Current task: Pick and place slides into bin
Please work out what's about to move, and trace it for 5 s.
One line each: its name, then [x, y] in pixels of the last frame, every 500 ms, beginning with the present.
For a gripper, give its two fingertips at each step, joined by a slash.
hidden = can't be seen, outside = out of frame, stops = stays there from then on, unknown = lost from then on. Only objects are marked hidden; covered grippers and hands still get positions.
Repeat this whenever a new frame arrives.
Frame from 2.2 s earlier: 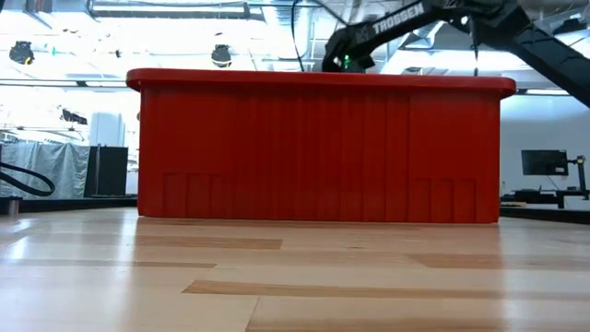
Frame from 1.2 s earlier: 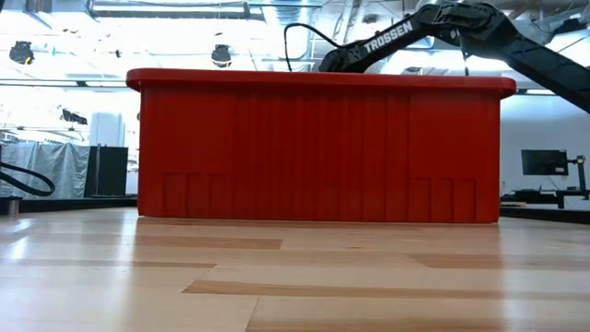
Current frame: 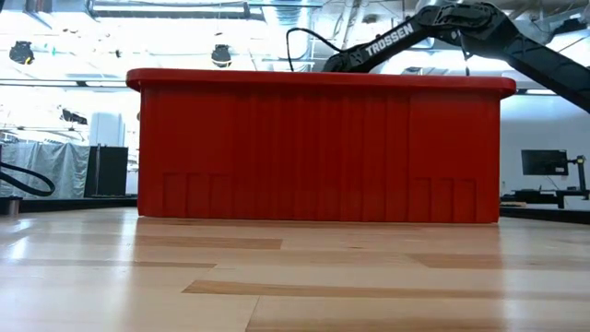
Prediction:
robot's right gripper: [361, 184]/[359, 186] [360, 186]/[354, 190] [360, 186]/[354, 190] [359, 186]/[353, 191] [357, 188]/[351, 191] [353, 189]/[349, 190] [360, 186]/[354, 188] [350, 174]/[345, 176] [348, 162]/[344, 162] [340, 67]/[344, 69] outside

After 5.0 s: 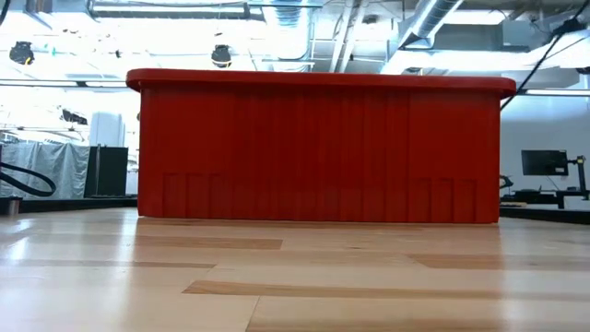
robot's right gripper: outside outside outside outside outside outside outside [314, 62]/[314, 62] [307, 111]/[307, 111] [309, 159]/[309, 159] [309, 170]/[309, 170]

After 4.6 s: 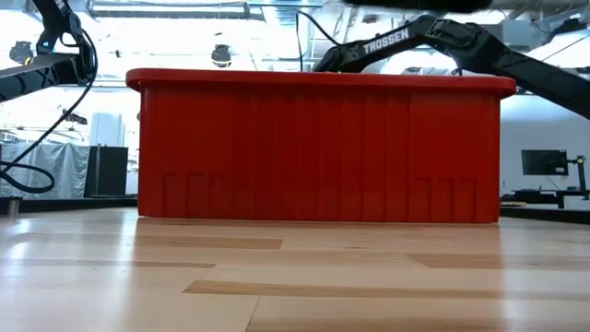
robot's right gripper: [309, 164]/[309, 164] [311, 170]/[311, 170] [325, 176]/[325, 176] [329, 177]/[329, 177] [321, 167]/[321, 167] [294, 47]/[294, 47] outside outside outside outside outside

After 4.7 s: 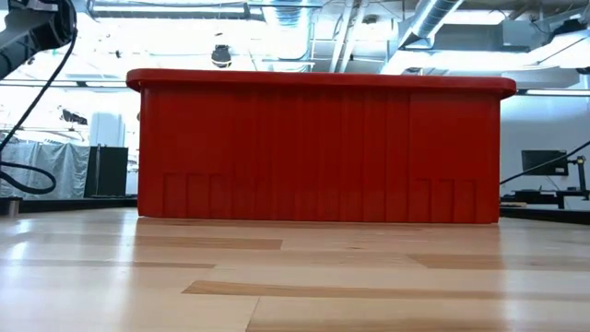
robot's left gripper: outside outside outside outside outside outside outside outside outside outside [81, 56]/[81, 56]
robot's right gripper: outside outside outside outside outside outside outside outside outside [569, 24]/[569, 24] [556, 32]/[556, 32]

